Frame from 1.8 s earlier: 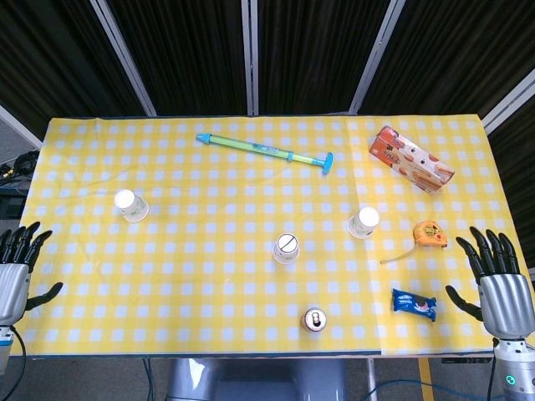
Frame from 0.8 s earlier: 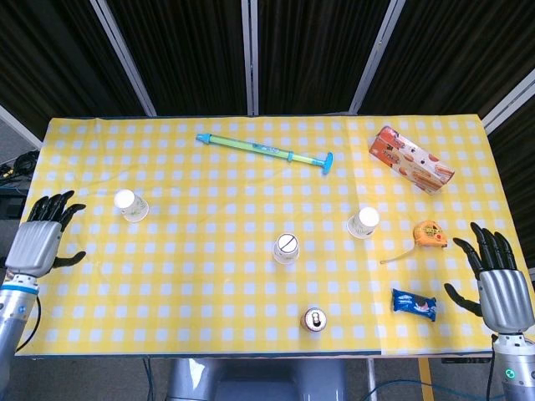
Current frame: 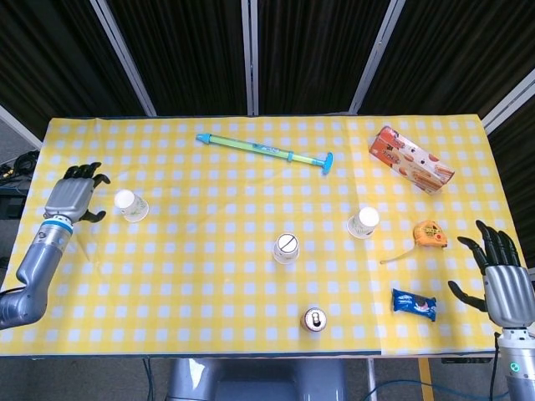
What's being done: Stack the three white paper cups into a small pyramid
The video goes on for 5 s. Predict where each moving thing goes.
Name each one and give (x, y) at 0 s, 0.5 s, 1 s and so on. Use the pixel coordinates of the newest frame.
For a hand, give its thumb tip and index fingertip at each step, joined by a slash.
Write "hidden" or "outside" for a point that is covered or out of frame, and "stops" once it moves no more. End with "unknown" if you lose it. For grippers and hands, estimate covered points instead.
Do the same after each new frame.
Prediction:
white paper cup: (131, 206) (131, 206) (163, 211) (211, 228) (256, 251) (258, 251) (261, 246) stops
left robot hand: (104, 212)/(109, 182) (123, 213)/(128, 188) (152, 218)/(159, 193) (199, 234)/(209, 211) (245, 256)/(259, 236) (248, 256)/(262, 236) (252, 255)/(271, 223) (220, 249)/(237, 200) (128, 264)/(129, 211) (112, 273)/(109, 220) (110, 273)/(107, 220)
right robot hand: (450, 282)/(458, 238) (452, 280)/(462, 236) (456, 280)/(467, 237) (466, 280)/(478, 237) (479, 278)/(497, 234) (484, 277)/(504, 234) (482, 279)/(502, 236) (481, 278)/(498, 235) (467, 273)/(481, 225) (414, 251)/(414, 205) (392, 239)/(390, 200)

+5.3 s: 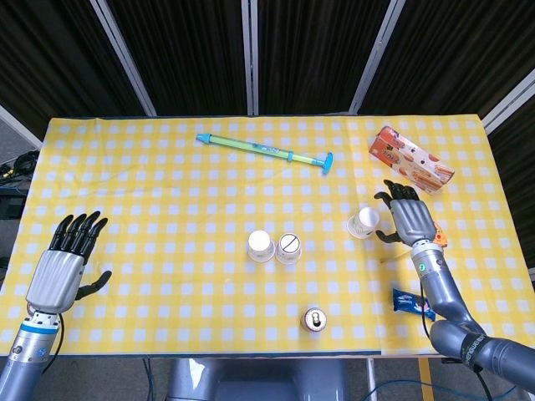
white paper cup: (363, 223) (361, 224) (357, 224) (319, 216) (285, 228) (282, 234) (279, 236) (277, 239) stops
left robot hand: (110, 272)/(106, 219) (110, 272)/(107, 219) (109, 272)/(106, 219) (105, 268)/(99, 215) (105, 269)/(100, 215) (103, 267)/(98, 214) (104, 268)/(99, 214) (105, 267)/(101, 214) (104, 267)/(99, 214) (101, 268)/(95, 214) (93, 280)/(88, 221)
right robot hand: (377, 231)/(374, 197) (372, 233)/(371, 203) (365, 232)/(364, 208) (330, 226)/(327, 199) (296, 238)/(291, 209) (292, 243)/(286, 217) (289, 245)/(283, 220) (286, 248)/(281, 223) (295, 246)/(289, 214) (321, 239)/(316, 196) (410, 263)/(416, 209)

